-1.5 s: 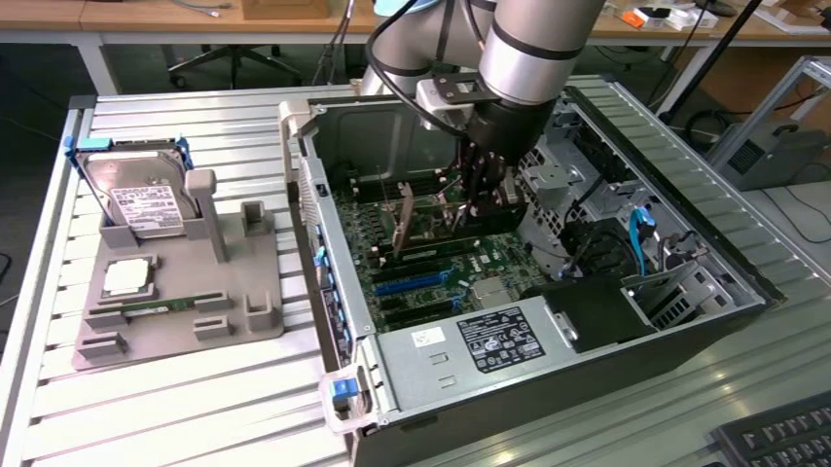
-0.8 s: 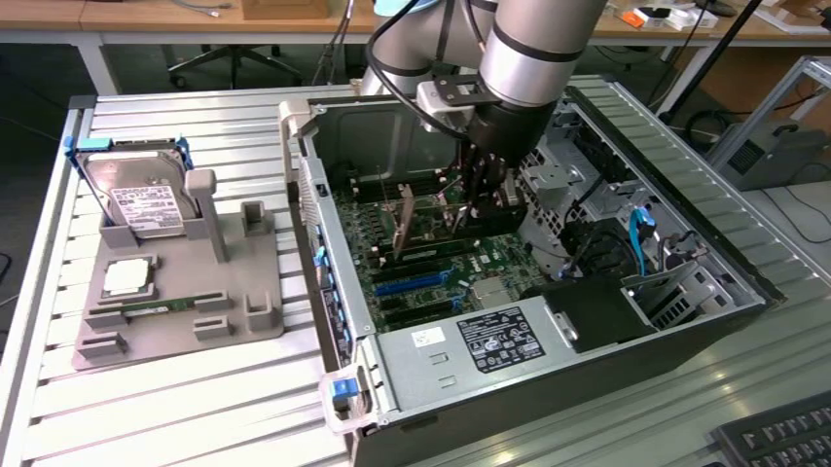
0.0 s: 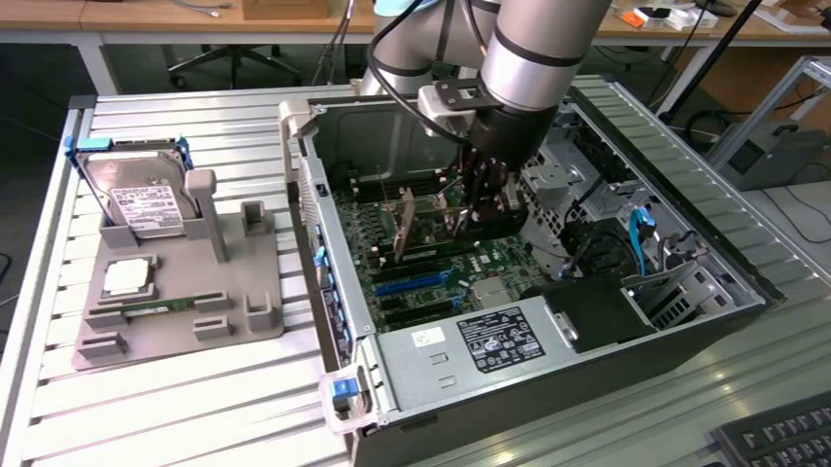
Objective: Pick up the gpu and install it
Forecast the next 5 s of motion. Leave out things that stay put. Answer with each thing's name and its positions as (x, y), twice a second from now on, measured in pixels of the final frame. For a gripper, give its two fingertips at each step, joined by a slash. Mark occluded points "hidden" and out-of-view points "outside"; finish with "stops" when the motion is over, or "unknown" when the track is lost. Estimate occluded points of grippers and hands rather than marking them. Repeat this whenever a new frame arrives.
robot gripper: (469, 213)/(471, 219) (469, 215)/(472, 221) (469, 216)/(472, 223) (470, 218)/(472, 225) (470, 220)/(473, 227) (471, 222)/(473, 228) (471, 224)/(474, 230) stops

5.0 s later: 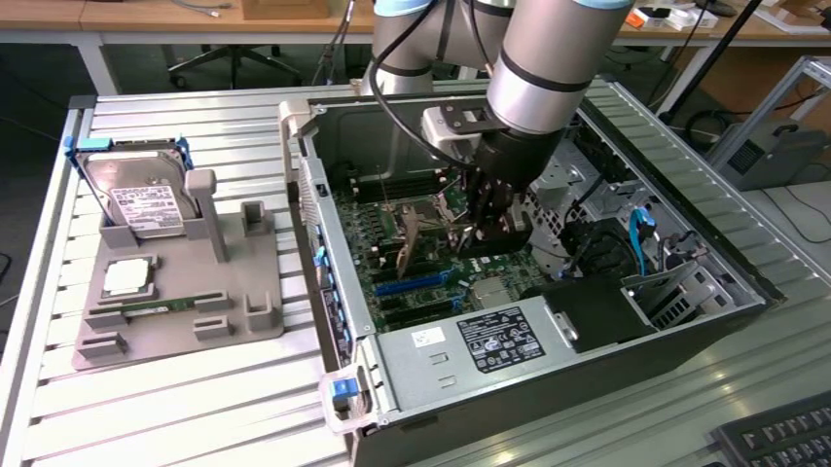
graphics card with metal bracket: (466, 237) (466, 239) (465, 241) (463, 242) (460, 244) (458, 245) (455, 246) (453, 246) stops
robot gripper: (473, 230)/(475, 236) (473, 231)/(475, 238) (472, 233)/(474, 239) (469, 234)/(472, 241) (467, 236)/(469, 242) (464, 237)/(467, 244) (462, 239)/(464, 245) (460, 239)/(463, 245) stops

